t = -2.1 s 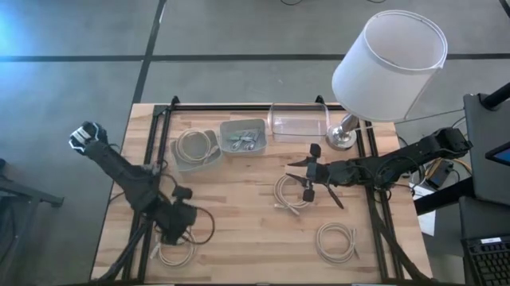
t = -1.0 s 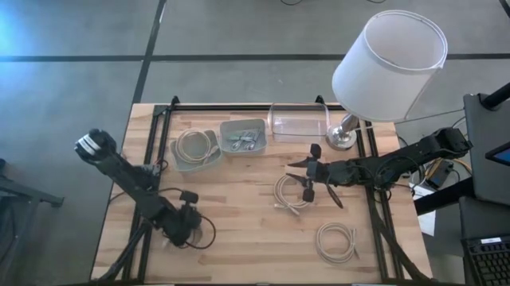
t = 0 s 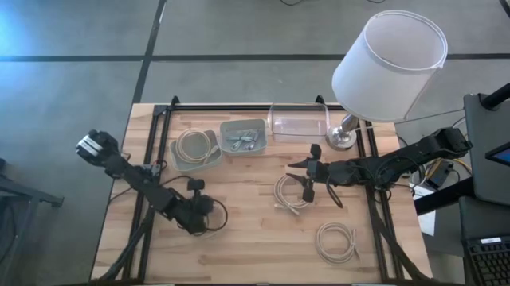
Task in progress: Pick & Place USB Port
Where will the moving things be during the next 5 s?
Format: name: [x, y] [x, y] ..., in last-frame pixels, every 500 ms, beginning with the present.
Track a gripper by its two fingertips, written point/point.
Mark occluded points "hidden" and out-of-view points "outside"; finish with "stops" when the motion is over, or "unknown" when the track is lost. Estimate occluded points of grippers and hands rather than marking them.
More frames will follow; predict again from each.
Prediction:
coiled white cable: [201, 218] [213, 187] [211, 164] [199, 146] [200, 148] [200, 149] [199, 147] [196, 148] [195, 150] [193, 154] [192, 156]
coiled white cable: [194, 146] [194, 146] [194, 146] [194, 146] [194, 147] [194, 148] [194, 148] [194, 149] [194, 151] [194, 156] [194, 159]
gray plastic container: [196, 152] [196, 152] [196, 152] [196, 152] [196, 152] [196, 152] [196, 152] [194, 154] [194, 155] [192, 160] [191, 163]
robot's left gripper: [214, 207]/[214, 208] [225, 178]/[225, 179] [204, 138]/[205, 139] [194, 133]/[195, 134] [195, 138]/[195, 139] [195, 135]/[198, 139] [203, 130]/[207, 136] [191, 141]/[195, 148] [196, 141]/[200, 148] [194, 149]/[198, 156] [196, 144]/[200, 151]

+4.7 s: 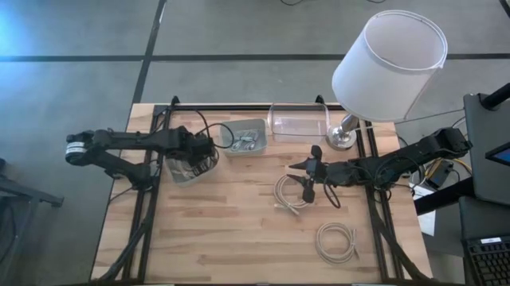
coiled white cable: [292, 193] [292, 193] [292, 193] [291, 192] [288, 188] [287, 179] [292, 151] [298, 122] [300, 112] [301, 117] [304, 120]
robot's left gripper: [194, 148]/[198, 154] [199, 144]/[203, 151] [232, 149]/[236, 157] [237, 155]/[240, 162] stops
robot's right gripper: [287, 174]/[289, 168] [288, 174]/[289, 168] [300, 177]/[302, 170] [299, 184]/[302, 177] [298, 181]/[301, 177] [289, 162]/[289, 161] [295, 126]/[296, 126] [313, 110]/[314, 110] [316, 104]/[317, 104] [315, 113]/[316, 112] [313, 114]/[317, 113]

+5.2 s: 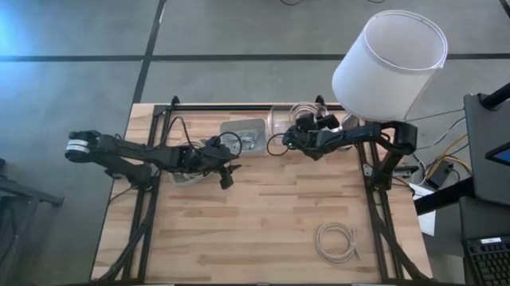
coiled white cable: [305, 120] [304, 127] [295, 131] stops
coiled white cable: [336, 242] [336, 242] [336, 242] [336, 242] [336, 242] [336, 242] [335, 241] [333, 238] [324, 221] [306, 176] [296, 137]
robot's right gripper: [313, 113]/[318, 111] [304, 117]/[310, 114] [301, 121]/[306, 118] [294, 140]/[297, 136] [306, 192]/[307, 187] [325, 223]/[326, 215] [339, 230]/[341, 220] [338, 229]/[340, 223] [325, 213]/[325, 213] [308, 159]/[308, 159] [310, 124]/[312, 124]

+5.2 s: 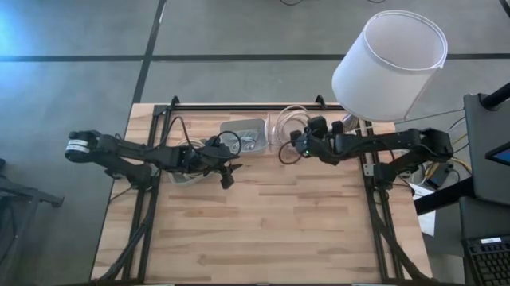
coiled white cable: [294, 125] [293, 128] [296, 125] [298, 122] [296, 124] [296, 126] [296, 126] [298, 125] [301, 122] [304, 119] [304, 119]
robot's right gripper: [309, 121]/[311, 121] [307, 126]/[308, 126] [311, 120]/[312, 120] [312, 118]/[313, 118] [310, 121]/[311, 121] [307, 120]/[312, 120] [299, 123]/[302, 122] [292, 136]/[295, 135] [294, 131]/[295, 131] stops

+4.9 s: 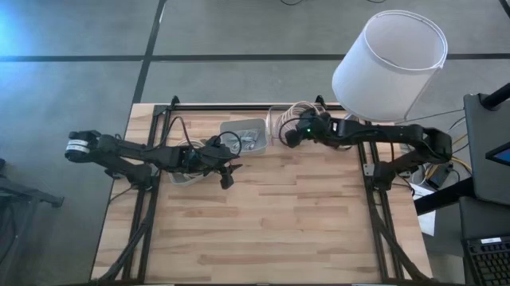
coiled white cable: [292, 125] [292, 125] [292, 125] [291, 124] [287, 121] [286, 120] [283, 117] stops
coiled white cable: [304, 119] [305, 118] [304, 118] [303, 118] [299, 115] [298, 112] [292, 110] stops
clear plastic container: [296, 125] [296, 125] [296, 125] [296, 124] [294, 121] [293, 120] [290, 118] stops
robot's left gripper: [239, 156]/[242, 164] [239, 156]/[242, 164] [239, 156]/[242, 164] [239, 156]/[242, 164] [239, 156]/[242, 164] [239, 156]/[242, 164] [239, 156]/[242, 164] [239, 156]/[242, 164] [239, 157]/[242, 164] [245, 154]/[247, 162] [263, 153]/[265, 156]
robot's right gripper: [297, 126]/[298, 126] [295, 130]/[295, 130] [302, 124]/[303, 124] [318, 138]/[319, 137] [302, 137]/[303, 137] [304, 129]/[305, 128] [297, 122]/[298, 122] [295, 124]/[295, 123] [298, 118]/[299, 117] [288, 134]/[289, 134] [285, 163]/[285, 163]

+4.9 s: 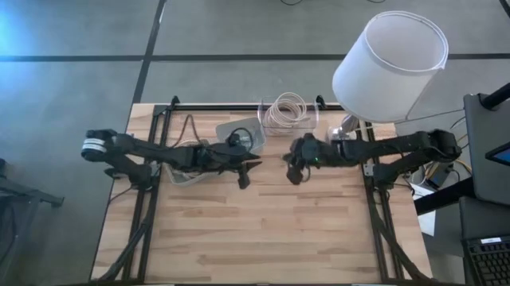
robot's left gripper: [258, 156]/[260, 161] [288, 136]/[288, 136] [293, 124]/[293, 124] [285, 121]/[285, 121] [277, 122]/[277, 122] [238, 159]/[238, 159] [216, 165]/[216, 165] [207, 167]/[207, 168] [205, 170]/[205, 170] [204, 175]/[204, 175] [204, 175]/[204, 175]
robot's right gripper: [283, 157]/[284, 156] [297, 172]/[298, 171] [304, 173]/[304, 172] [305, 174]/[305, 173] [301, 179]/[301, 179] [306, 176]/[306, 175] [318, 186]/[317, 185] [326, 182]/[326, 180] [325, 173]/[325, 172] [326, 182]/[326, 181] [327, 191]/[327, 190]

